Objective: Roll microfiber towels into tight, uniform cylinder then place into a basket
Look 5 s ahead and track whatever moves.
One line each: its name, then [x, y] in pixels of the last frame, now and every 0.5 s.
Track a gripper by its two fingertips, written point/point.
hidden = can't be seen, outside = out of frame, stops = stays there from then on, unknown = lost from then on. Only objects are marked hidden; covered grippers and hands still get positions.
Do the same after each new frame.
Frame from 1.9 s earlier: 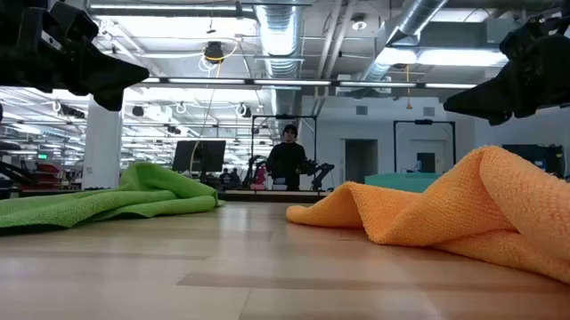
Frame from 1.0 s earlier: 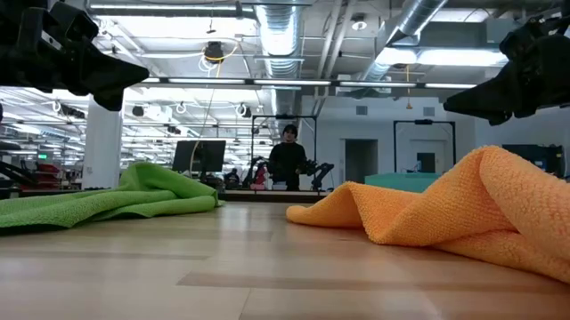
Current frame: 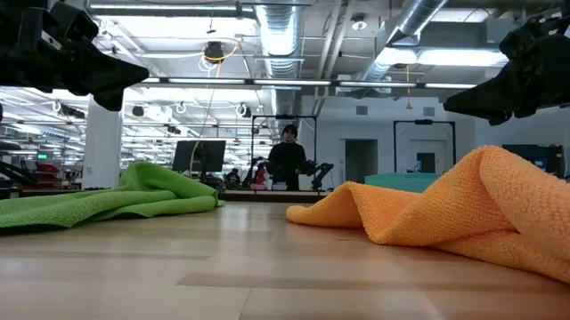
robot's left gripper: [148, 76]/[148, 76] [148, 76]/[148, 76] [148, 76]/[148, 76] [148, 76]/[148, 76] [148, 75]/[148, 75] [147, 75]/[144, 73] [155, 68]/[146, 57] [148, 27]/[133, 13] [179, 52]/[165, 42] [173, 103]/[157, 94] [90, 106]/[56, 91]

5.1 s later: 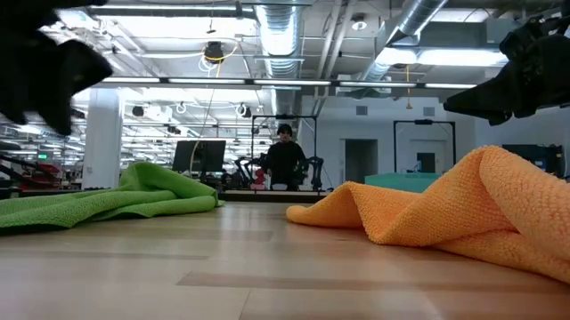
green microfiber towel: [107, 199] [107, 199] [105, 198] [94, 190] [84, 182] [75, 154] [74, 150] [82, 154] [105, 135] [119, 134] [125, 133]
robot's left gripper: [67, 132]/[24, 121] outside [1, 248]/outside outside [13, 144]/[12, 144] [34, 60]/[34, 60] [12, 48]/[12, 48] [67, 69]/[67, 69] [114, 9]/[114, 9] [135, 10]/[135, 10] [144, 16]/[143, 16]
robot's right gripper: [447, 103]/[444, 107] [447, 103]/[444, 107] [447, 103]/[444, 107] [447, 102]/[444, 107] [447, 103]/[444, 107] [447, 100]/[444, 108] [450, 65]/[445, 78] [448, 16]/[441, 33] outside/[408, 12] [339, 13]/[337, 22] [265, 33]/[269, 39]

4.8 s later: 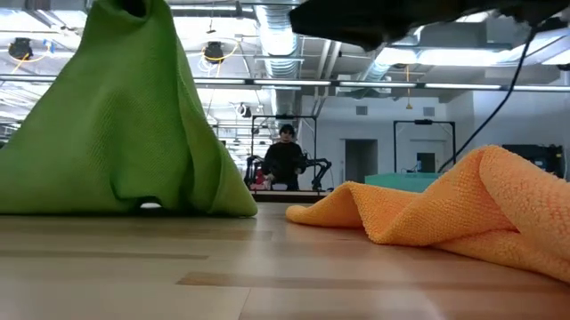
green microfiber towel: [124, 133] [126, 133] [137, 134] [152, 131] [156, 129] [153, 130] [150, 132] [156, 138] [159, 127] [156, 120] [187, 114]
robot's left gripper: [144, 16]/[144, 16] [146, 16]/[146, 16] [164, 16]/[163, 16] [179, 13]/[179, 13] outside outside [150, 0]/[149, 0] [108, 55]/[108, 55] [126, 33]/[126, 33] [136, 31]/[136, 31] [155, 14]/[155, 14]
robot's right gripper: [286, 20]/[289, 27] [234, 64]/[241, 67] [211, 104]/[221, 104] [241, 150]/[251, 146] [270, 160]/[278, 154] [286, 181]/[292, 174] [291, 140]/[291, 140] [295, 109]/[295, 109] [269, 75]/[269, 75] [272, 51]/[272, 51] [276, 50]/[276, 50]

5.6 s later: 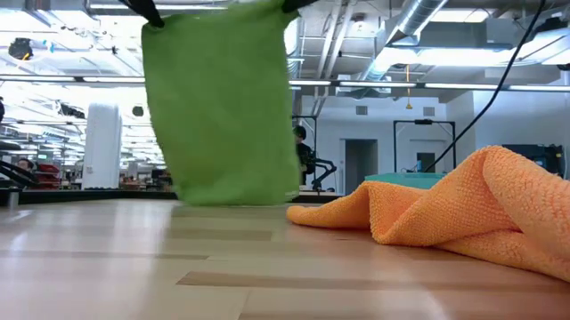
green microfiber towel: [224, 106] [221, 112] [224, 106] [218, 103] [195, 131] [179, 137] [169, 148] [169, 168] [178, 175] [181, 175] [190, 182]
robot's left gripper: [162, 27]/[162, 27] [167, 35]/[167, 35] [168, 32]/[169, 32] [160, 24]/[160, 24] [108, 78]/[108, 78] [61, 87]/[61, 87] [91, 84]/[91, 84] [106, 103]/[106, 103] [127, 116]/[127, 116] [133, 116]/[133, 116] [134, 116]/[134, 116]
robot's right gripper: [286, 13]/[286, 13] [283, 11]/[283, 11] [292, 24]/[292, 24] [285, 17]/[285, 17] [283, 77]/[283, 77] [284, 79]/[284, 79] [290, 109]/[290, 109] [283, 159]/[283, 159] [294, 169]/[294, 169] [295, 173]/[295, 173] [295, 176]/[295, 175]

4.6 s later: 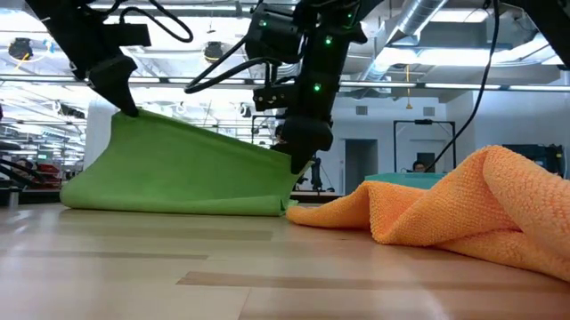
green microfiber towel: [182, 175] [192, 183] [197, 196] [198, 198] [199, 198] [201, 198] [203, 198] [203, 198] [203, 198] [204, 198] [209, 198]
robot's left gripper: [134, 116]/[134, 116] [132, 116]/[134, 117] [127, 120]/[129, 123] [146, 156]/[146, 160] [157, 185]/[155, 189] [153, 196]/[151, 203] [163, 173]/[163, 173] [165, 182]/[165, 182] [162, 182]/[159, 187] [159, 191]/[154, 201] [161, 190]/[159, 197]
robot's right gripper: [294, 173]/[295, 173] [295, 177]/[295, 177] [293, 180]/[293, 180] [293, 183]/[293, 182] [294, 183]/[294, 183] [295, 183]/[295, 183] [298, 184]/[299, 184] stops

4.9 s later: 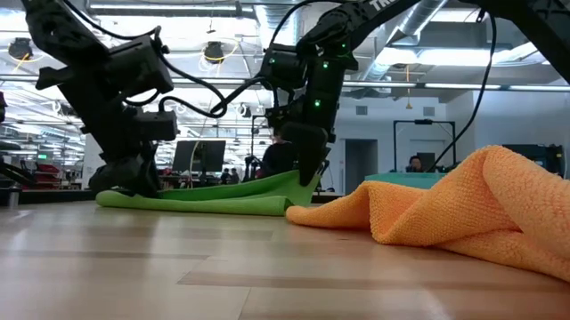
green microfiber towel: [208, 198] [211, 196] [216, 191] [219, 191] [223, 192] [215, 202] stops
robot's left gripper: [160, 190]/[157, 198] [161, 189]/[161, 190] [172, 165]/[172, 165] [173, 168]/[173, 168] [179, 164]/[179, 169] [172, 166]/[173, 173] [164, 184]/[162, 188] [148, 185]/[145, 189] [163, 174]/[166, 177] [146, 192]/[151, 194] [131, 202]/[135, 206]
robot's right gripper: [302, 185]/[302, 185] [304, 186]/[304, 185] [301, 181]/[302, 180] [300, 180]/[300, 179] [301, 180]/[303, 179] [305, 182]/[312, 178] [336, 175]/[339, 172] [328, 166]/[329, 166] [273, 178]/[277, 176] [278, 189]/[279, 189] [273, 216]/[273, 216]

